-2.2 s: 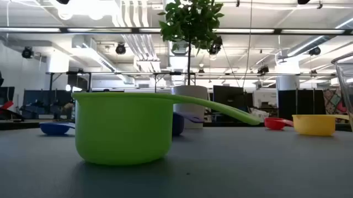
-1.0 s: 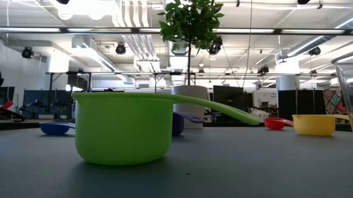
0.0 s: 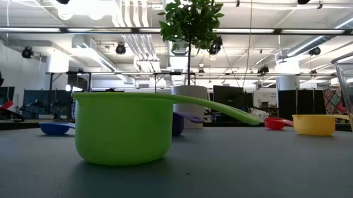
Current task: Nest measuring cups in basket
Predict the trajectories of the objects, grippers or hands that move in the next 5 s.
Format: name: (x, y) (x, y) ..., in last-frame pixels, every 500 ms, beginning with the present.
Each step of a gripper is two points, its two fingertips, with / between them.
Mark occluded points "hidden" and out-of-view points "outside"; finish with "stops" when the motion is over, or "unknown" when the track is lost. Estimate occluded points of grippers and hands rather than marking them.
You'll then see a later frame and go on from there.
robot's right gripper: outside outside outside outside outside outside (228, 3)/(228, 3) (204, 0)/(204, 1) (200, 9)/(200, 10) (202, 26)/(195, 36) (181, 43)/(173, 54)

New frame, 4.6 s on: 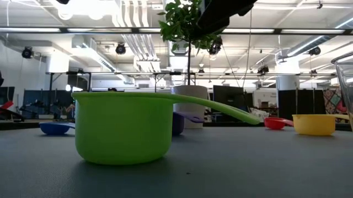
green measuring cup: (131, 125) (131, 125) (131, 125) (131, 125) (131, 125) (131, 125) (131, 125) (131, 125) (134, 123) (145, 118) (140, 124)
robot's right gripper: (198, 29)/(190, 40) (178, 41)/(169, 53) (173, 41)/(165, 55) (180, 31)/(169, 48) (173, 22)/(165, 43) (166, 27)/(160, 49) (150, 57)/(149, 72) (141, 61)/(144, 73) (143, 102)/(147, 107) (145, 112)/(148, 116) (136, 96)/(136, 97)

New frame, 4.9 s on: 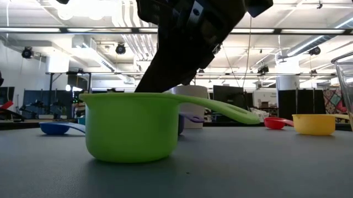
green measuring cup: (140, 124) (140, 124) (140, 124) (140, 124) (140, 124) (153, 114) (145, 97) (118, 53) (108, 30) (108, 24) (111, 29)
robot's right gripper: (137, 98)/(137, 98) (132, 87)/(135, 94) (144, 99)/(146, 104) (148, 101)/(150, 106) (149, 99)/(151, 107) (151, 126)/(154, 130) (135, 108)/(135, 108) (108, 69)/(108, 69) (104, 40)/(104, 40) (104, 34)/(104, 34) (111, 31)/(111, 31)

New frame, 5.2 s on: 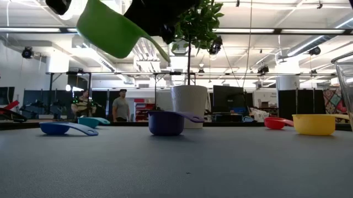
green measuring cup: (113, 31) (122, 32) (132, 32) (141, 33) (140, 32) (140, 31) (140, 31) (140, 31) (137, 29) stops
robot's left gripper: outside outside outside (95, 14)/(101, 1) (103, 18)/(111, 6) (113, 11)/outside (120, 13)/(130, 0) (123, 20)/(135, 11) (132, 13)/(144, 10) (132, 16)/(140, 15) (134, 15)/(135, 15)
robot's right gripper: (114, 36)/(114, 36) (141, 33)/(141, 33) (150, 35)/(150, 35) (152, 31)/(152, 31) (151, 30)/(151, 30) (151, 30)/(151, 30) (151, 30)/(151, 30) (151, 29)/(151, 29) (148, 28)/(148, 28) stops

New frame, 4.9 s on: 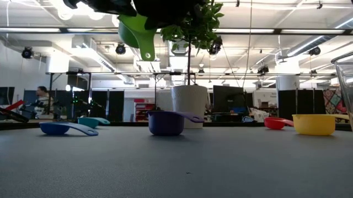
green measuring cup: (137, 33) (131, 23) (116, 8) (86, 5) hidden hidden hidden hidden hidden hidden hidden
robot's left gripper: (134, 15)/(135, 15) (134, 12)/(134, 12) outside outside outside outside outside outside outside outside outside
robot's right gripper: (148, 28)/(148, 28) (141, 23)/(147, 23) outside outside outside outside outside outside stops

